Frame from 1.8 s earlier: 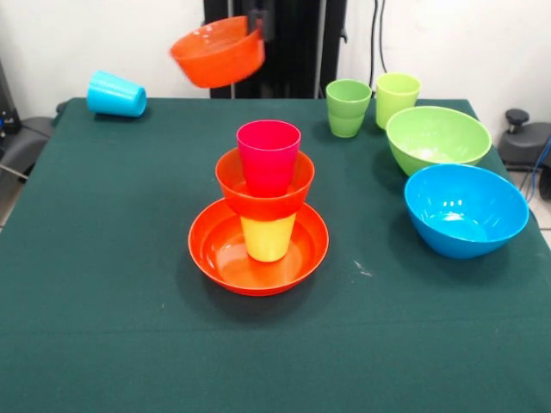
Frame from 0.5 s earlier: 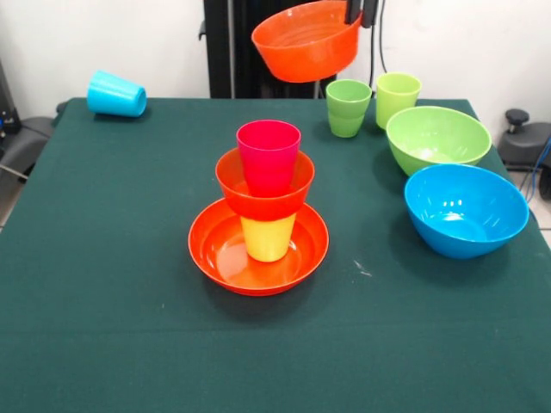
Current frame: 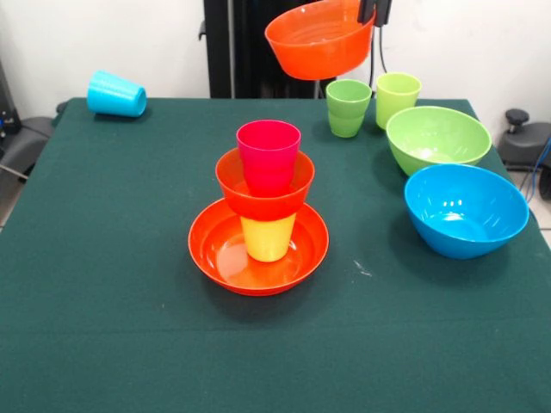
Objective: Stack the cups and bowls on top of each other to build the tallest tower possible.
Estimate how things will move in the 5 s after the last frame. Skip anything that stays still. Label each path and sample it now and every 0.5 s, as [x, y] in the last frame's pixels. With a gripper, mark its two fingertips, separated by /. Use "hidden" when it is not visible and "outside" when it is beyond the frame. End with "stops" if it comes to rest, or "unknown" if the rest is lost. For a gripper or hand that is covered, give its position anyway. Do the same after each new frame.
small orange bowl: [319, 40] [288, 60] [271, 59] [256, 54] [251, 49] [251, 50] [255, 51] [254, 54] [255, 62] stops
gripper: [374, 27]/[374, 27] [339, 52]/[339, 52] [315, 57]/[315, 57] [304, 49]/[304, 49] [302, 45]/[302, 45] [302, 44]/[302, 44] [308, 46]/[308, 46] [307, 49]/[307, 49] [307, 58]/[307, 58] stops

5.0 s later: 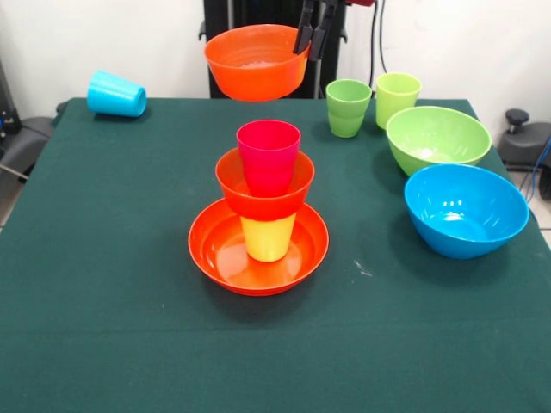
small orange bowl: [257, 62] [260, 60] [262, 61] [261, 76] [259, 87] [259, 86] [258, 83] stops
gripper: [309, 59]/[309, 59] [313, 57]/[313, 57] [315, 58]/[315, 58] [312, 76]/[312, 76] [311, 87]/[311, 87] [311, 85]/[311, 85] [312, 81]/[312, 81] stops

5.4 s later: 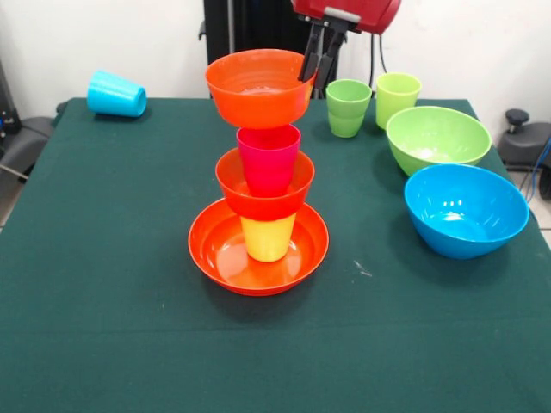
small orange bowl: [260, 88] [262, 99] [263, 96] [262, 93] [261, 93] [261, 93] [262, 93] [262, 93] [263, 101] [263, 108] [274, 102]
gripper: [315, 87]/[315, 87] [315, 99]/[315, 99] [317, 96]/[317, 96] [314, 94]/[314, 94] [313, 94]/[313, 94] [314, 94]/[314, 94] [314, 94]/[314, 94] [315, 94]/[315, 94] [315, 102]/[315, 102] [314, 110]/[314, 110] [331, 115]/[298, 106]

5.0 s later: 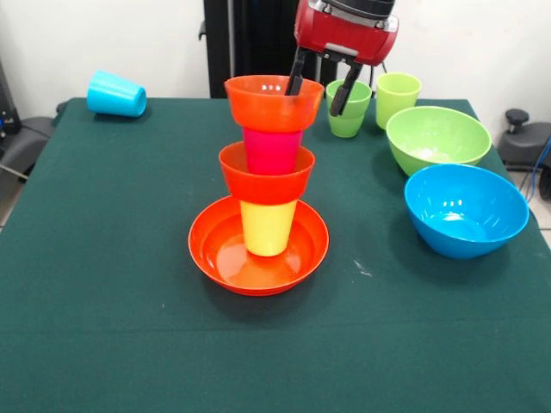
small orange bowl: [274, 102] [287, 102] [292, 102] [291, 102] [281, 104] [254, 113] [246, 117] [239, 129] [221, 162] [249, 174] [248, 176]
small orange bowl: [267, 171] [272, 167] [274, 165] [274, 165] [280, 165] [316, 172] [329, 193] [325, 191] [318, 186] [328, 191] [329, 192]
pink cup: [272, 152] [286, 152] [292, 152] [290, 150] [295, 146] [318, 130] [294, 120] hidden [202, 104] [172, 108] [148, 113]
yellow cup: [268, 219] [263, 214] [262, 213] [263, 213] [264, 213] [275, 213] [284, 220] [282, 228] [280, 249] [235, 244] [240, 242]
gripper: [331, 115]/[298, 106] [331, 115]/[298, 106] [331, 114]/[298, 106] [331, 114]/[298, 105] [316, 110]/[313, 109] [304, 110]/[304, 110] [299, 111]/[299, 111] [299, 111]/[299, 111] [318, 115]/[283, 106] [249, 104]/[214, 94] [194, 79]/[190, 78]

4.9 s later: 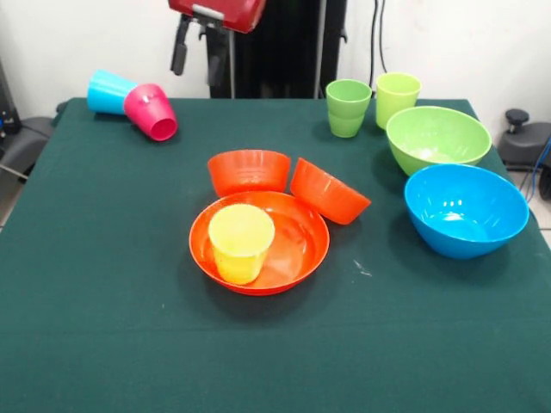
pink cup: [151, 112] [135, 117] [123, 121] [114, 126] [107, 130] [102, 133] stops
gripper: [202, 82]/[186, 76] [187, 88]/[161, 78] [146, 84]/[137, 80] [166, 83]/[157, 80] [183, 90]/[172, 87] [197, 96]/[190, 95] [209, 97]/[209, 97] [241, 95]/[216, 90] [214, 76]/[214, 76] [207, 80]/[207, 80] [212, 87]/[212, 87]

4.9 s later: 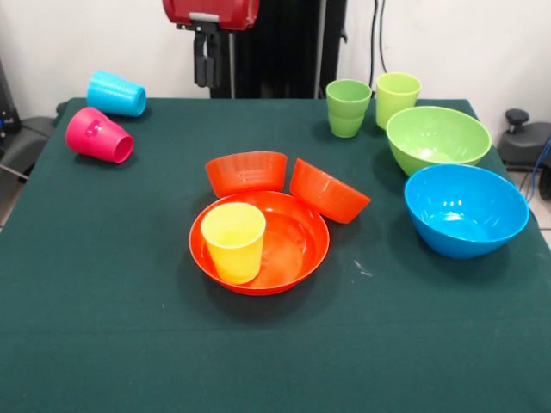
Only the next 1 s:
gripper: [212, 87]/[212, 87] [235, 89]/[203, 86] [235, 82]/[203, 78]

